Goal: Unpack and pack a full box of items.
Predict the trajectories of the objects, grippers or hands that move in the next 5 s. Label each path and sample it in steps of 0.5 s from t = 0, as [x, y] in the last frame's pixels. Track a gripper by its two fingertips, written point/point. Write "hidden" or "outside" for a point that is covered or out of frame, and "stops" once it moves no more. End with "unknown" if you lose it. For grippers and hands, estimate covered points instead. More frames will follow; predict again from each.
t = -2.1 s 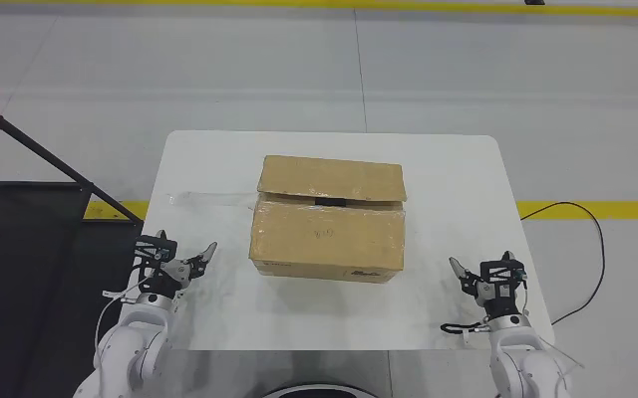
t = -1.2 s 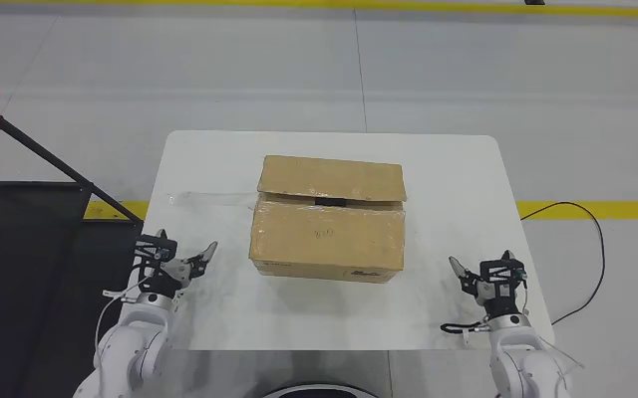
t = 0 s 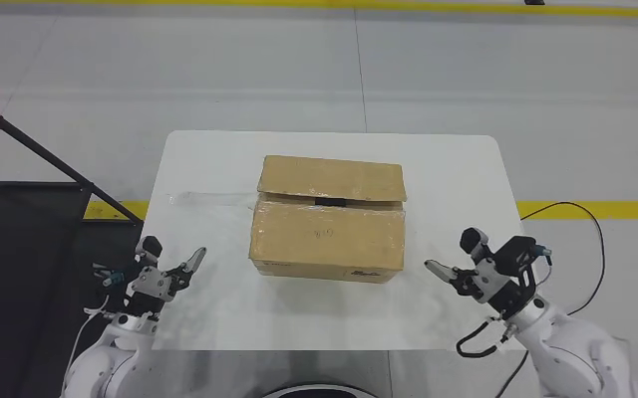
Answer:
robot's left gripper: [145, 237]/[205, 250] [140, 225]/[192, 238] [139, 225]/[187, 238] [139, 225]/[186, 238] [156, 227]/[202, 245] [175, 229]/[223, 254] [210, 239]/[256, 281] [215, 239]/[261, 281] [222, 239]/[268, 282] stops
robot's right gripper: [423, 265]/[467, 230] [423, 244]/[435, 217] [420, 219]/[415, 212] [419, 221]/[402, 213] [441, 243]/[399, 228] [403, 309]/[375, 273] [389, 310]/[376, 272] [414, 256]/[395, 236] [408, 232]/[383, 228] [396, 192]/[377, 213] [398, 142]/[380, 160]

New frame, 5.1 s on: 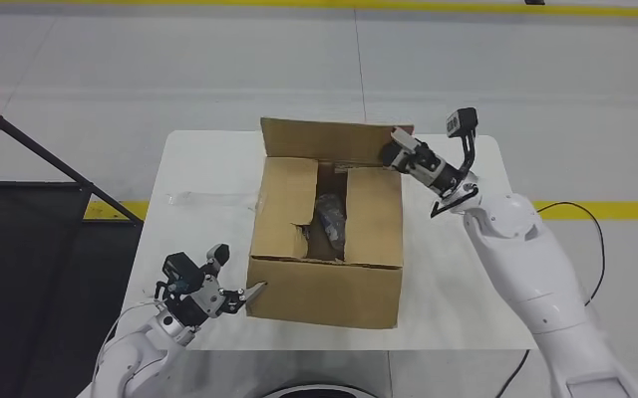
robot's left gripper: [219, 242]/[265, 284] [223, 248]/[269, 292] [223, 251]/[268, 295] [195, 242]/[239, 280] [196, 217]/[245, 233] [216, 219]/[265, 240] [208, 223]/[258, 243] [165, 231]/[216, 245] [151, 237]/[200, 247] [142, 242]/[189, 249] [130, 250]/[176, 253]
robot's right gripper: [395, 130]/[382, 150] [379, 106]/[384, 132] [367, 118]/[381, 147] [385, 108]/[381, 127] [390, 122]/[380, 136] [366, 144]/[362, 164] [328, 162]/[336, 182] [299, 174]/[313, 194] [281, 158]/[286, 179] [243, 158]/[258, 170] [220, 159]/[244, 168]

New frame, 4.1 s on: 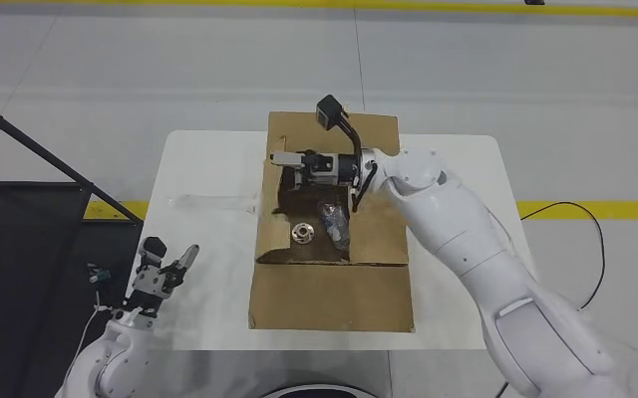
robot's left gripper: [149, 239]/[197, 248] [139, 244]/[186, 250] [130, 250]/[176, 253] [133, 249]/[178, 253] [138, 245]/[184, 251] [138, 242]/[183, 250] [113, 219]/[166, 240] [161, 190]/[219, 228] [163, 190]/[219, 228] [255, 195]/[307, 235] [305, 205]/[354, 231]
robot's right gripper: [273, 156]/[280, 175] [237, 159]/[253, 170] [218, 162]/[242, 171] [213, 178]/[239, 186] [215, 176]/[242, 185] [221, 179]/[242, 182] [263, 193]/[262, 180] [356, 224]/[330, 191] [357, 223]/[330, 191] [414, 255]/[380, 198] [446, 262]/[408, 209]

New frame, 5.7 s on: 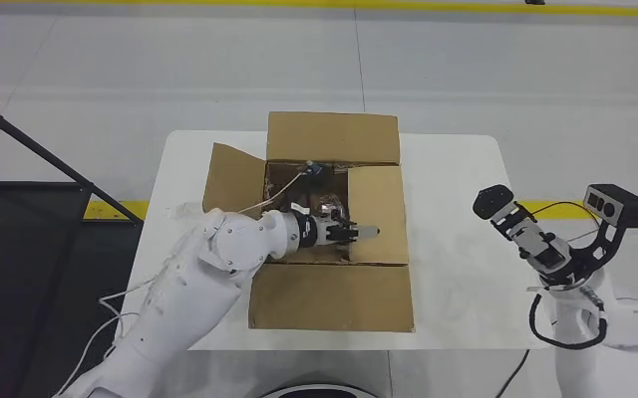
robot's left gripper: [335, 220]/[379, 231] [355, 222]/[396, 228] [356, 220]/[397, 226] [369, 202]/[414, 212] [387, 192]/[437, 203] [400, 194]/[453, 207] [420, 206]/[477, 224] [424, 218]/[484, 234] [431, 202]/[494, 219] [344, 161]/[402, 182] [204, 166]/[228, 170]
robot's right gripper: [521, 236]/[480, 191] [526, 236]/[484, 190] [520, 229]/[483, 190] [489, 234]/[463, 216] [436, 252]/[414, 240] [443, 256]/[420, 239] [559, 250]/[521, 220] [633, 263]/[582, 221] [635, 261]/[585, 218] [536, 232]/[545, 177] [387, 218]/[427, 172]

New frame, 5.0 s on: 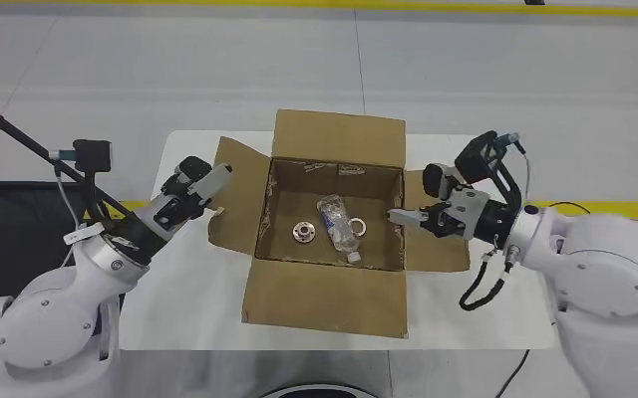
clear plastic bottle: [339, 228] [339, 228] [339, 228] [339, 228] [339, 228] [334, 224] [335, 197] [466, 158] [497, 162] [482, 184] [476, 194]
robot's left gripper: [204, 166]/[228, 170] [181, 178]/[193, 184] [172, 174]/[174, 167] stops
robot's right gripper: [387, 218]/[427, 172] [357, 209]/[402, 171] [320, 236]/[368, 194] [312, 235]/[360, 206] [316, 238]/[361, 215] [331, 223]/[338, 219] [337, 199]/[344, 195] [459, 156]/[467, 154] [494, 159]/[501, 160] [476, 191]/[482, 192] [465, 178]/[504, 186]

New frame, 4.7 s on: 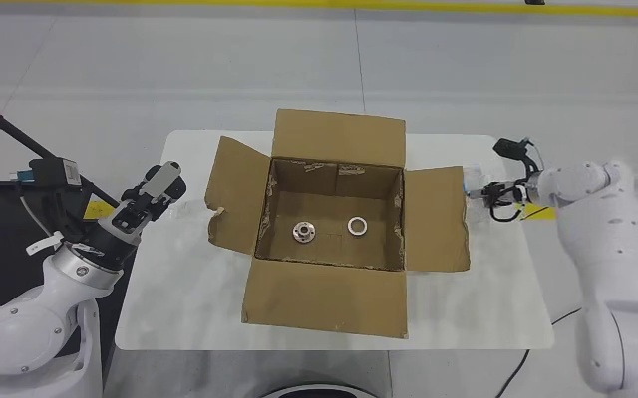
robot's right gripper: [466, 193]/[486, 196] [478, 143]/[524, 147] [400, 177]/[456, 136] [342, 214]/[386, 171] [345, 229]/[371, 207] [347, 227]/[366, 212] stops

